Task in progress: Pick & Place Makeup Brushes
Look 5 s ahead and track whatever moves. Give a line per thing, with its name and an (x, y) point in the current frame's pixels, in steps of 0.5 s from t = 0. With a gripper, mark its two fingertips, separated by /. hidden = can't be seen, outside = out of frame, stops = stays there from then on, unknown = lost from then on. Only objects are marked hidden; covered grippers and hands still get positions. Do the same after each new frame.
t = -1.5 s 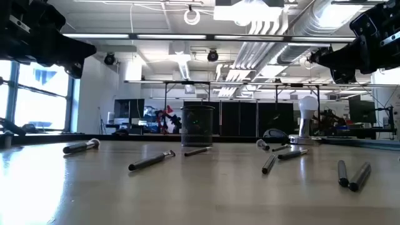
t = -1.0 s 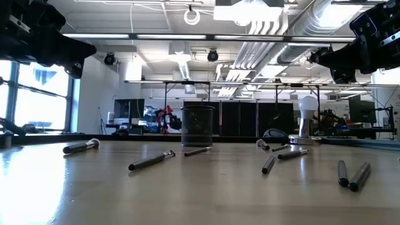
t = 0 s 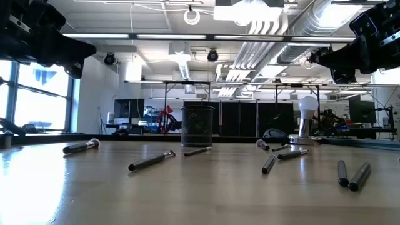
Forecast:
black makeup brush with large fluffy head: (81, 146) (81, 146) (81, 146) (81, 146) (81, 146) (81, 146) (81, 146) (81, 146) (72, 147) (94, 134) (172, 87)
robot's left gripper: (96, 53)/(95, 53) (96, 52)/(96, 52) (119, 56)/(119, 56) (134, 69)/(134, 69) (103, 90)/(108, 88) (86, 114)/(96, 113) (82, 140)/(93, 141) (80, 151)/(92, 152) (86, 153)/(89, 153) (112, 132)/(115, 132) (197, 70)/(199, 68)

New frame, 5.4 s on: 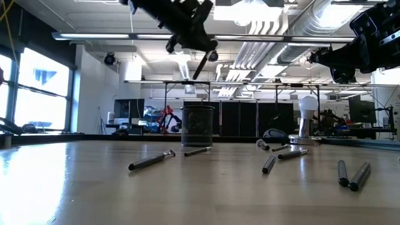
black makeup brush with large fluffy head: (204, 60) (203, 80) (202, 101) (200, 119) (199, 122) stops
robot's left gripper: (212, 51)/(213, 50) (201, 70)/(202, 69) (204, 84)/(205, 83) (202, 88)/(205, 85) (211, 70)/(211, 70) (184, 96)/(184, 96) (148, 102)/(148, 102) (146, 91)/(146, 91) (142, 94)/(142, 94) stops
robot's right gripper: (318, 58)/(318, 59) (318, 58)/(318, 59) (318, 58)/(318, 59) (318, 58)/(318, 59) (318, 58)/(318, 59) (318, 58)/(318, 59) (307, 54)/(307, 54) (270, 56)/(270, 56) (266, 79)/(266, 79) (264, 112)/(268, 113) (257, 134)/(265, 134)

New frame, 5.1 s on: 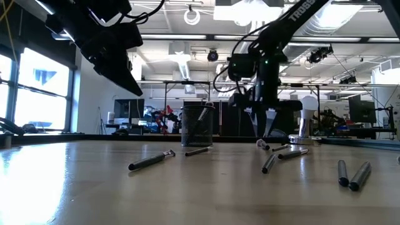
black makeup brush with round head: (263, 145) (262, 145) (263, 131) (222, 67) (191, 84) (190, 101) (195, 113) (193, 122) stops
robot's left gripper: (142, 94)/(142, 94) (142, 94)/(142, 94) (141, 94)/(141, 94) (133, 100)/(133, 100) (131, 102)/(131, 102) (131, 102)/(131, 102) (131, 102)/(131, 102) (132, 101)/(132, 101) (143, 94)/(144, 91) (149, 88)/(153, 83) (160, 103)/(169, 98)
robot's right gripper: (257, 137)/(266, 137) (260, 148)/(266, 148) (264, 130)/(264, 130) (225, 52)/(225, 52) (183, 58)/(183, 58) (185, 74)/(185, 74) (187, 84)/(190, 83) (202, 62)/(205, 60) (246, 53)/(246, 53) (278, 66)/(278, 66) (303, 90)/(303, 90)

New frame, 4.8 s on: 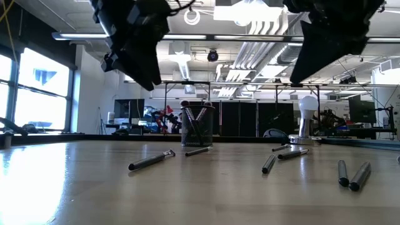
black makeup brush with flat head: (152, 160) (153, 160) (154, 160) (152, 160) (141, 160) (132, 155) (139, 138) (139, 145) (139, 152) stops
thin black makeup brush: (198, 151) (198, 151) (198, 151) (198, 151) (198, 151) (198, 151) (201, 151) (217, 152) (233, 152) stops
robot's left gripper: (153, 90)/(161, 84) (166, 131)/(176, 128) (163, 154)/(174, 153) (164, 156)/(173, 154) (170, 156)/(170, 156) (171, 150)/(171, 150) (183, 107)/(183, 107) (177, 100)/(177, 100) (167, 135)/(174, 134) (165, 152)/(174, 152) (159, 154)/(168, 155)
robot's right gripper: (294, 83)/(294, 83) (311, 86)/(311, 86) (312, 84)/(312, 84) (312, 84)/(312, 84) (312, 84)/(312, 84) (311, 83)/(311, 83) stops

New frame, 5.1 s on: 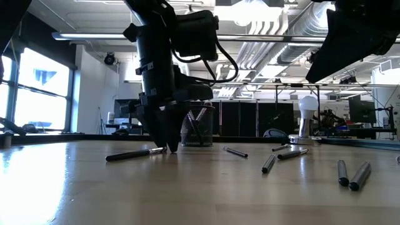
black makeup brush with flat head: (138, 154) (138, 154) (138, 154) (129, 153) (128, 151) (151, 141) (214, 143) (234, 145) (241, 147) stops
robot's left gripper: (158, 155)/(167, 155) (153, 156)/(163, 157) (146, 156)/(156, 156) (157, 153)/(157, 153) (163, 149)/(163, 149) (176, 132)/(176, 132) (192, 92)/(192, 92) (190, 89)/(190, 89) (194, 83)/(194, 83) (210, 79)/(210, 79) (217, 84)/(217, 84)
robot's right gripper: (308, 81)/(308, 81) (308, 81)/(308, 81) (308, 81)/(308, 81) (307, 80)/(307, 80) (307, 80)/(307, 80) (307, 80)/(307, 80) (308, 81)/(308, 81) (311, 81)/(311, 81) (313, 83)/(313, 83) (302, 87)/(302, 87) (292, 103)/(292, 103)

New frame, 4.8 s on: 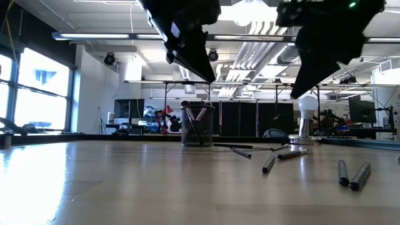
black makeup brush with small dark head: (293, 154) (293, 154) (293, 154) (293, 154) (293, 154) (293, 154) (293, 154) (293, 154) (293, 154) (298, 154) (296, 131)
robot's left gripper: (213, 81)/(213, 81) (216, 81)/(216, 81) (219, 20)/(219, 20) (230, 28)/(233, 23) (217, 49)/(226, 43) (188, 48)/(190, 47) (156, 37)/(156, 36) (143, 33)/(143, 33) (140, 36)/(140, 36) stops
robot's right gripper: (292, 98)/(292, 98) (299, 72)/(299, 72) (317, 28)/(317, 28) (325, 33)/(325, 33) (322, 84)/(322, 84) (320, 90)/(320, 90) (308, 80)/(308, 80) (307, 101)/(307, 101) (302, 142)/(313, 143) (301, 157)/(308, 158) (293, 130)/(294, 130)

